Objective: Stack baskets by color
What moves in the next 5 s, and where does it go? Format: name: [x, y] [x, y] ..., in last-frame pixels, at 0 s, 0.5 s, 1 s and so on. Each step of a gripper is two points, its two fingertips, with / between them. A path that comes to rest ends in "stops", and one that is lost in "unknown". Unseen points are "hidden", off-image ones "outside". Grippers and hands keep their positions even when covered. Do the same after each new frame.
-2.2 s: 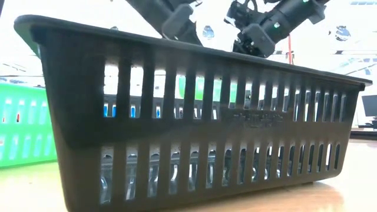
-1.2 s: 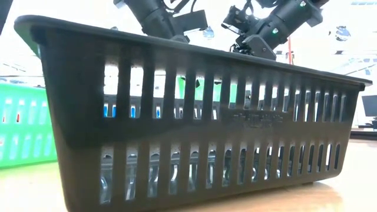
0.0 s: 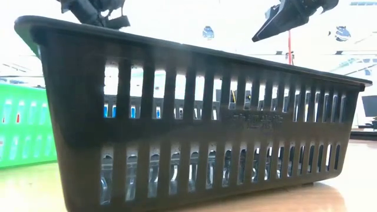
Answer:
green slotted plastic basket: hidden [124, 98] [124, 100] [125, 103] [125, 107] hidden hidden hidden hidden hidden hidden
robot's left gripper: [132, 69]/[132, 69] [121, 90]/[121, 90] [118, 103]/[118, 103] [121, 101]/[120, 102] [121, 102]/[121, 103] [119, 109]/[119, 109] [118, 113]/[118, 113] [116, 106]/[114, 111] [115, 107]/[113, 110] [114, 122]/[114, 122] [113, 121]/[113, 121]

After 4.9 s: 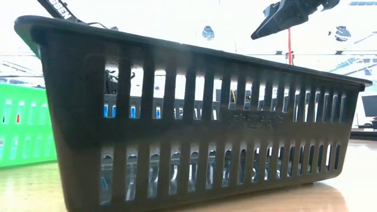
black slotted plastic basket: [197, 115] [197, 115] [197, 115] [197, 115] [197, 115] [202, 95] [206, 74] [201, 44] [191, 31] [183, 50] [181, 83]
robot's left gripper: [114, 121]/[114, 121] [117, 104]/[117, 104] [125, 81]/[125, 81] [123, 75]/[122, 75] [122, 75]/[122, 75] [123, 74]/[123, 74] [125, 73]/[124, 73] stops
robot's right gripper: [258, 31]/[254, 34] [257, 29]/[253, 33] [262, 21]/[254, 30] outside/[285, 7] [370, 11]/[306, 49] [330, 54]/[292, 70] [287, 78]/[284, 79] [248, 43]/[248, 43] [219, 35]/[219, 35] [203, 54]/[203, 54] [200, 85]/[200, 85]

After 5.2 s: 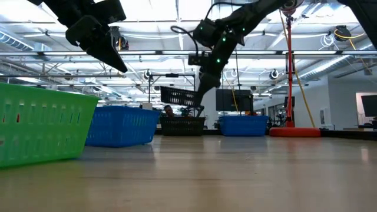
black slotted plastic basket: [180, 97] [181, 107] [181, 109] [183, 122] stops
blue slotted plastic basket: [118, 126] [118, 126] [118, 126] [118, 126] [118, 126] [118, 126] [118, 126] [119, 125] [127, 118] [157, 103] [183, 105]
robot's left gripper: [127, 72]/[126, 72] [127, 72]/[126, 72] [127, 72]/[126, 72] [127, 72]/[126, 72] [126, 72]/[126, 72] [102, 81]/[95, 81] [74, 96]/[59, 98] [71, 114]/[64, 116] [94, 110]/[93, 110] [128, 100]/[127, 101] [159, 97]/[158, 97]
robot's right gripper: [202, 94]/[202, 93] [203, 103]/[203, 103] [204, 104]/[204, 104] [204, 105]/[204, 104] [202, 93]/[203, 92] [223, 58]/[222, 60] [251, 48]/[247, 52] [249, 45]/[245, 49] [232, 20]/[230, 25] [208, 34]/[209, 38] [200, 73]/[201, 75]

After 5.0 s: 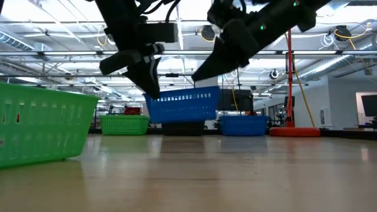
blue slotted plastic basket: [183, 105] [184, 104] [193, 98] [202, 92] [215, 76] [227, 68] [231, 81] [235, 94] [238, 103] [240, 108] [242, 117]
robot's left gripper: [158, 97]/[158, 98] [160, 95]/[159, 96] [164, 92]/[163, 95] [141, 83]/[143, 88] [125, 92]/[127, 98] [134, 89]/[136, 93] stops
robot's right gripper: [200, 70]/[201, 72] [204, 83]/[204, 84] [208, 88]/[208, 88] [222, 84]/[222, 84] [236, 50]/[236, 50] [244, 57]/[244, 57] [247, 71]/[247, 71] [251, 84]/[250, 84] [254, 89]/[254, 89] [255, 97]/[255, 97] [255, 99]/[253, 97]

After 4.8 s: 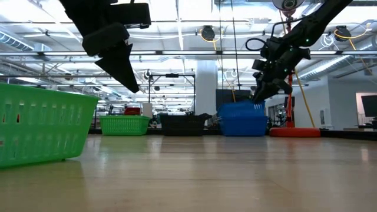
blue slotted plastic basket: [241, 112] [243, 124] stops
green slotted plastic basket: [35, 125] [35, 125] [35, 125] [35, 125] [35, 124] [39, 120] [59, 97] [107, 47] [128, 27] [134, 23] [134, 39]
robot's left gripper: [136, 88]/[137, 92] [131, 88]/[130, 90] [63, 50]/[30, 38] outside outside outside outside [77, 53]/[77, 53] [107, 37]/[107, 37] [117, 28]/[117, 28] [117, 44]/[117, 44]
robot's right gripper: [256, 99]/[254, 98] [253, 89]/[251, 87] [251, 32]/[249, 35] [260, 8]/[253, 14] [261, 4]/[253, 10] [262, 7]/[254, 13] [262, 7]/[254, 13] [264, 9]/[255, 15] stops

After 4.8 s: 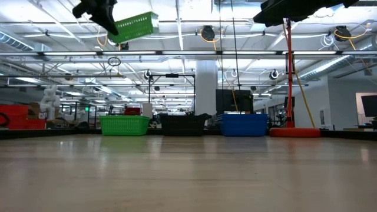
green slotted plastic basket: [133, 28] [136, 54] [133, 80] [132, 94] [129, 106] [127, 111] [125, 118] [124, 122] stops
robot's left gripper: [117, 35]/[117, 35] [120, 59]/[120, 59] [116, 83]/[116, 83] [115, 99]/[115, 99] [113, 111]/[113, 111] [111, 113]/[111, 113] [111, 112]/[109, 114] [118, 79]/[119, 81] [119, 45]/[119, 45] [99, 45]/[99, 45] [84, 55]/[84, 55]
robot's right gripper: [264, 11]/[256, 16] [265, 12]/[256, 17] [267, 15]/[258, 20] [267, 16]/[258, 21] [267, 16]/[258, 21] [267, 16]/[258, 21] [267, 16]/[258, 21] [263, 21]/[256, 25] [259, 31]/[259, 32] [273, 53]/[273, 53] [289, 61]/[289, 61]

